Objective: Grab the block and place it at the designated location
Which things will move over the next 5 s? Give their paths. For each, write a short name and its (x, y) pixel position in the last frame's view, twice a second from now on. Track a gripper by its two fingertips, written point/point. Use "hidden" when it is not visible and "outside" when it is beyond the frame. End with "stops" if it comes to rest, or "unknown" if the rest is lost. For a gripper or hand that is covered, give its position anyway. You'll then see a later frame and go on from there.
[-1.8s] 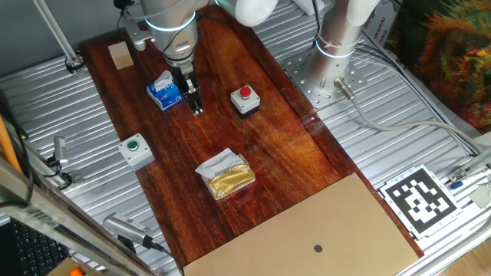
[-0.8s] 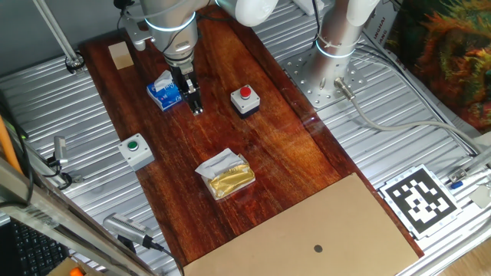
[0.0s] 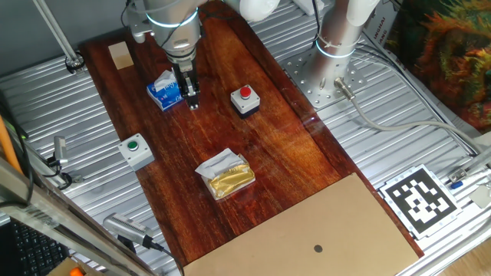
gripper: (193, 109)/(187, 89) (190, 103)/(189, 97) (190, 99)/(190, 99) (187, 91)/(187, 91) (174, 73)/(174, 73) (163, 54)/(163, 54) (151, 56)/(151, 56) (148, 58)/(148, 58) (146, 59)/(146, 59) stops

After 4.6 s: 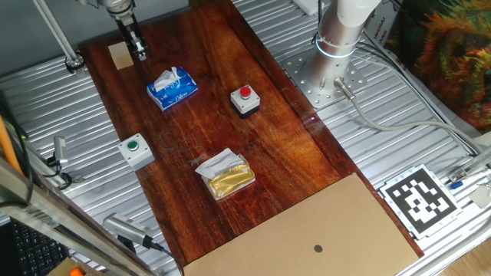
gripper: (143, 59)/(143, 59) (143, 58)/(143, 58) (143, 58)/(143, 58) (143, 58)/(143, 58) (145, 58)/(145, 58) (145, 54)/(145, 54) (140, 41)/(140, 41) (134, 38)/(134, 38) (133, 38)/(133, 38) (133, 40)/(132, 37) (129, 44)/(125, 35)

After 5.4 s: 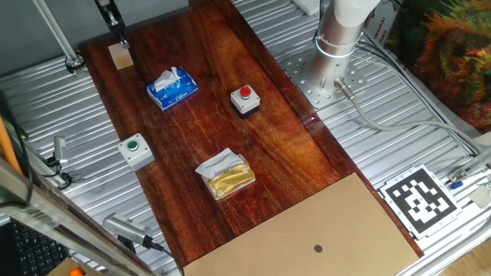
gripper: (127, 48)/(120, 31) (125, 51)/(118, 33) (122, 53)/(115, 36) (120, 58)/(114, 40) (123, 62)/(117, 44) (122, 64)/(116, 46) (124, 66)/(117, 48) (123, 65)/(119, 51) (123, 64)/(120, 54) (123, 64)/(120, 53) (123, 59)/(120, 49)

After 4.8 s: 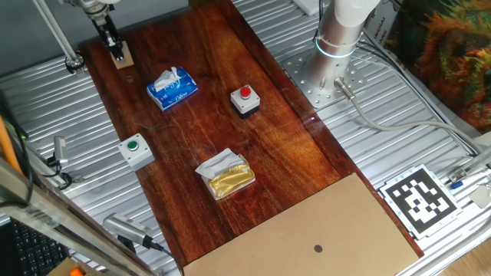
tan wooden block: (121, 55) (124, 48) (132, 42) (140, 42) (154, 52) (148, 57) (140, 64) (134, 73) (130, 84) (127, 95) (127, 99)
gripper: (123, 61)/(120, 50) (127, 54)/(124, 44) (135, 49)/(132, 38) (144, 50)/(141, 40) (155, 59)/(153, 48) (154, 60)/(151, 48) (143, 70)/(141, 57) (135, 81)/(133, 67) (131, 95)/(129, 80) (128, 105)/(126, 89) (128, 107)/(125, 90)

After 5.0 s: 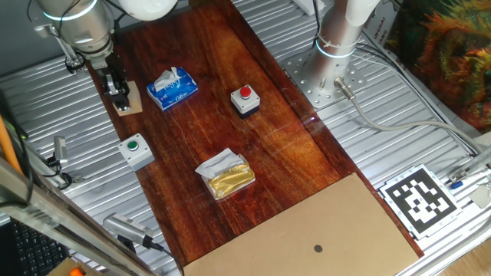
tan wooden block: (127, 99) (127, 98) (128, 96) (127, 96) (128, 96) (127, 97) (127, 97) (127, 97) (127, 96) (128, 96) (144, 99)
gripper: (128, 107)/(125, 90) (128, 106)/(126, 90) (129, 104)/(126, 88) (129, 104)/(125, 88) (131, 103)/(124, 89) (132, 102)/(122, 90) (134, 102)/(122, 90) (133, 102)/(121, 90) (133, 102)/(122, 90) (137, 100)/(125, 88) (150, 104)/(138, 92)

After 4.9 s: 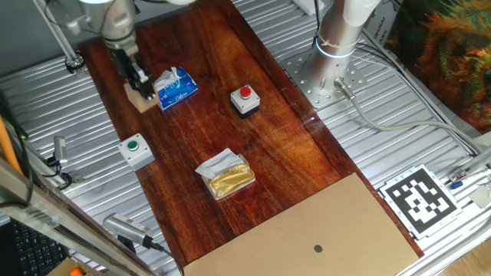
tan wooden block: (141, 94) (155, 117) (175, 155) (190, 190) (191, 203) stops
gripper: (147, 100)/(136, 88) (164, 127)/(153, 113) (184, 157)/(174, 141) (196, 196)/(186, 178) (197, 208)/(187, 189) (196, 210)/(187, 190) (197, 207)/(188, 188) (197, 208)/(187, 189) stops

